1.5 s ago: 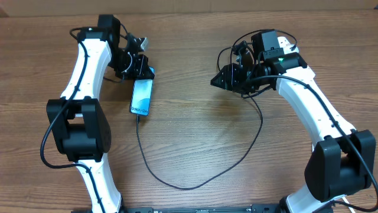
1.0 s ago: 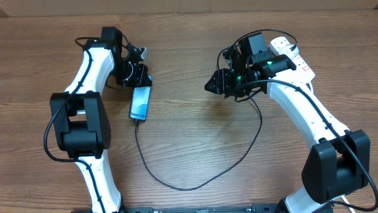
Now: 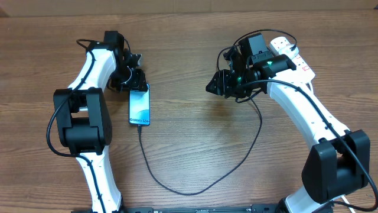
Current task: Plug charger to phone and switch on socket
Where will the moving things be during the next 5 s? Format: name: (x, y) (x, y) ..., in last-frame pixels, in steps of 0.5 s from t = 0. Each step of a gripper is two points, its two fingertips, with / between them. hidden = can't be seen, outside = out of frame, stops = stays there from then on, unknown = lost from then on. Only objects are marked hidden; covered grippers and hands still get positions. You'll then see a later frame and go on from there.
smartphone with blue screen: (139, 104) (135, 105) (130, 106) stops
robot's left gripper: (134, 89)/(145, 90) (125, 91)/(139, 90) (114, 91)/(139, 90) (96, 64)/(125, 61) (81, 43)/(116, 39) stops
robot's right gripper: (209, 90)/(221, 91) (209, 90)/(222, 92) (211, 90)/(223, 92) (223, 78)/(237, 78) (292, 56)/(312, 65) (327, 42)/(345, 55) (307, 51)/(325, 61) (305, 52)/(323, 62) (301, 54)/(318, 63) (300, 56)/(317, 65) (298, 57)/(316, 66)

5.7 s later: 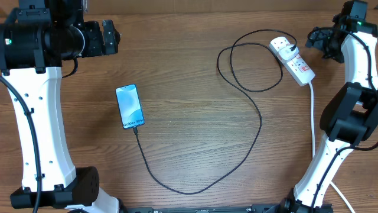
robot's right gripper: (310, 43)/(332, 53) (304, 53)/(325, 63) (300, 55)/(321, 65) (299, 56)/(319, 66) (298, 57)/(318, 68) (309, 50)/(334, 62) (315, 34)/(345, 48) (315, 33)/(355, 42) (318, 62)/(362, 62) (322, 53)/(369, 51) (294, 74)/(336, 66)

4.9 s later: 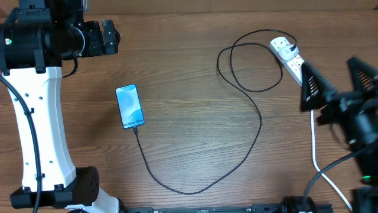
robot's left gripper: (79, 44)/(116, 39) (80, 44)/(116, 39) (80, 45)/(116, 39) (80, 44)/(116, 39) (80, 44)/(116, 39) (80, 44)/(116, 39) (80, 44)/(116, 39) (68, 49)/(107, 44) (73, 85)/(113, 85) (91, 112)/(126, 113) (97, 118)/(132, 122)
robot's right gripper: (302, 66)/(346, 59) (272, 104)/(306, 96) (268, 117)/(299, 112) (264, 121)/(294, 117) stops

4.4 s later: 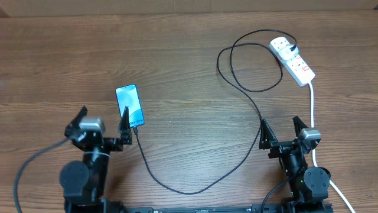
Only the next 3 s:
robot's left gripper: (87, 108)/(123, 109) (96, 117)/(131, 121) (101, 122)/(134, 126) stops

